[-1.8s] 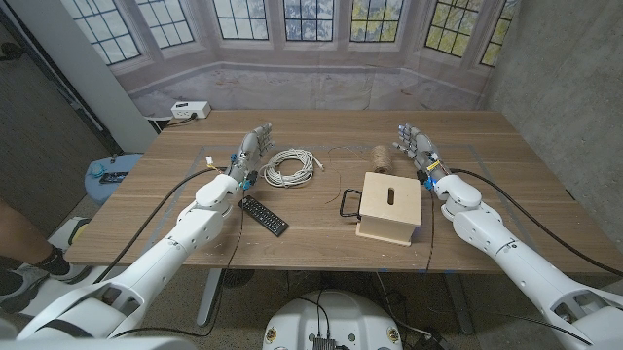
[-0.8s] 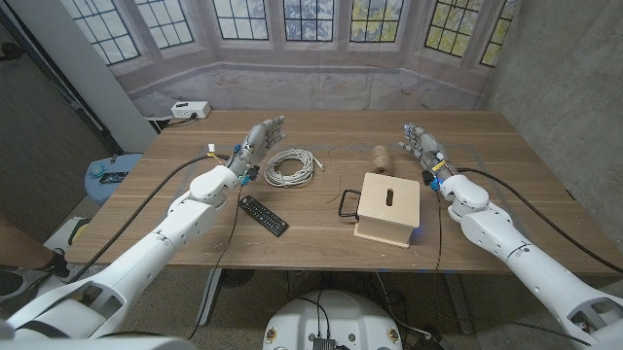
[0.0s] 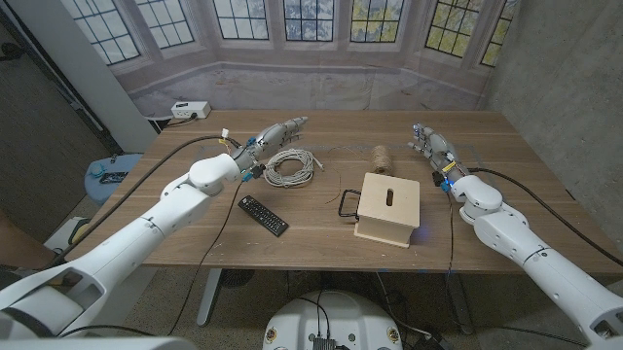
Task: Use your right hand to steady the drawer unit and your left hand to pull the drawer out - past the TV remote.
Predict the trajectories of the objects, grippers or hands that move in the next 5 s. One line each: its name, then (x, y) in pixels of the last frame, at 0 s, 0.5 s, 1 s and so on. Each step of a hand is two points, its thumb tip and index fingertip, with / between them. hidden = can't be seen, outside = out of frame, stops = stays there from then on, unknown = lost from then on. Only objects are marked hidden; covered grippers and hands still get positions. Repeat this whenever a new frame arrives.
left robot hand: (301, 136)/(308, 118) (307, 139)/(315, 122) (312, 141)/(322, 126) (317, 145)/(327, 132) (320, 155)/(333, 143) (322, 167)/(337, 155) (324, 170)/(339, 163) (322, 172)/(338, 171) (319, 174)/(335, 176) (318, 177)/(332, 181) (319, 179)/(332, 184)
right robot hand: (408, 144)/(415, 125) (415, 145)/(421, 127) (421, 146)/(428, 128) (426, 146)/(433, 128) (429, 146)/(435, 127) (431, 146)/(436, 127) (432, 145)/(435, 127) (434, 145)/(437, 128) (438, 145)/(440, 128) stops

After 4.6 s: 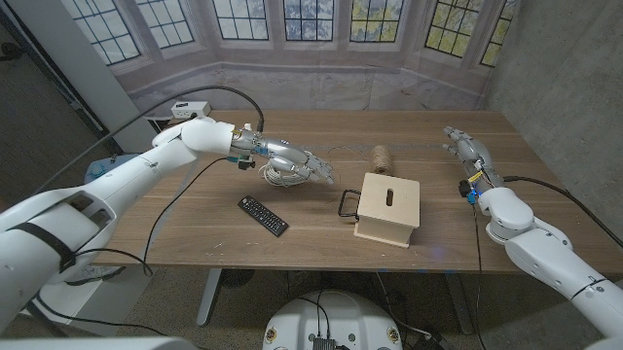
left robot hand: (317, 178)/(332, 182) (320, 179)/(333, 185) (322, 181)/(333, 188) (325, 182)/(334, 191) (327, 185)/(337, 195) (329, 188)/(340, 198) (331, 192)/(342, 202) (334, 198)/(344, 206) (336, 198)/(346, 207) (339, 197)/(350, 207) (341, 196)/(352, 206)
right robot hand: (443, 146)/(445, 128) (443, 143)/(441, 127) (442, 140)/(438, 126) (441, 137)/(435, 124) (434, 132)/(433, 121) (428, 127)/(432, 118) (423, 125)/(430, 117) (421, 125)/(426, 118) (416, 126)/(420, 118) (411, 126)/(415, 118) (406, 126)/(410, 118)

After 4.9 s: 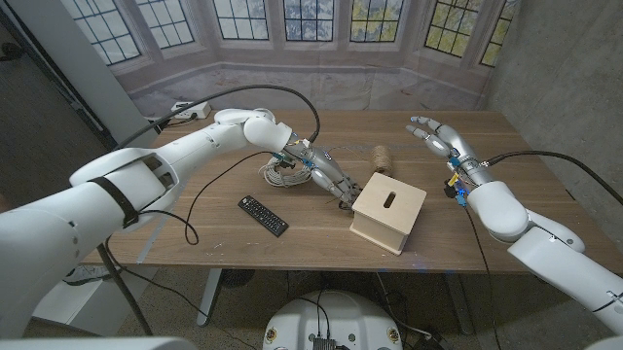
wooden drawer unit: (387, 213) (387, 212) (386, 211) (386, 212) (386, 212) (384, 211) (381, 209) (378, 208) stops
red-fronted drawer with black handle: (381, 210) (380, 209) (380, 209) (380, 209) (379, 209) (377, 208) (375, 206) (372, 204) stops
left robot hand: (342, 196)/(352, 206) (340, 197)/(350, 207) (338, 197)/(348, 207) (337, 194)/(346, 205) (337, 193)/(346, 204) (337, 191)/(347, 202) (336, 189)/(346, 199) (336, 188)/(346, 195) (336, 187)/(347, 193) stops
right robot hand: (407, 126)/(411, 119) (405, 126)/(409, 118) (403, 125)/(408, 117) (403, 125)/(407, 116) (400, 126)/(404, 117) (391, 134)/(395, 122) (382, 142)/(387, 130) (376, 148)/(382, 137) (373, 155)/(377, 145) (372, 159)/(376, 151) (369, 164)/(375, 156)

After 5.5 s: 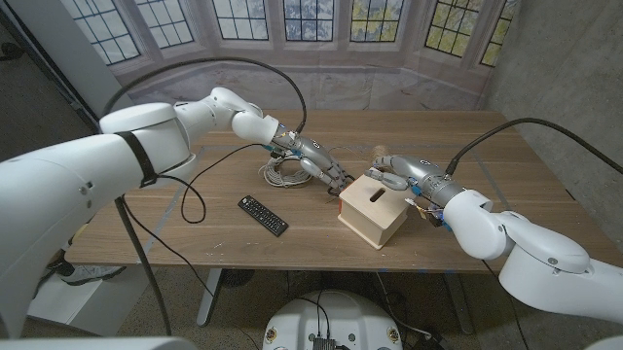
left robot hand: (333, 183)/(346, 189) (333, 182)/(345, 189) (332, 182)/(343, 189) (331, 182)/(341, 188) (329, 181)/(339, 187) (327, 180)/(336, 186) (324, 178)/(334, 184) (322, 177)/(332, 183) (318, 176)/(328, 183) (313, 175)/(323, 184) (308, 174)/(318, 182)
right robot hand: (366, 172)/(373, 163) (361, 183)/(370, 172) (364, 187)/(373, 175) (366, 190)/(375, 178) stops

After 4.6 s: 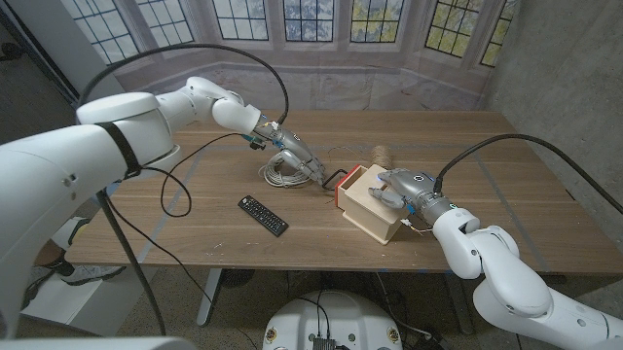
left robot hand: (312, 175)/(322, 184) (306, 173)/(317, 181) (303, 170)/(314, 178) (305, 164)/(316, 172) (308, 159)/(320, 169) (313, 159)/(323, 170) (315, 162)/(326, 173) (317, 165)/(328, 177) (319, 169)/(331, 180) stops

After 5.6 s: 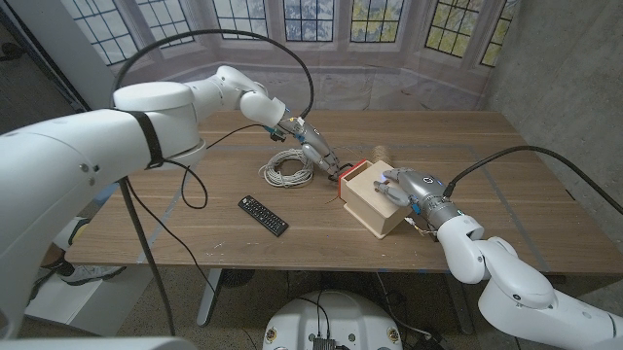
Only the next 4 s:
left robot hand: (325, 167)/(338, 179) (326, 167)/(338, 178) (326, 167)/(339, 178) (327, 167)/(339, 178) (329, 169)/(341, 177) (331, 171)/(343, 176) (333, 174)/(345, 176) (334, 180)/(346, 177) (333, 183)/(346, 180)

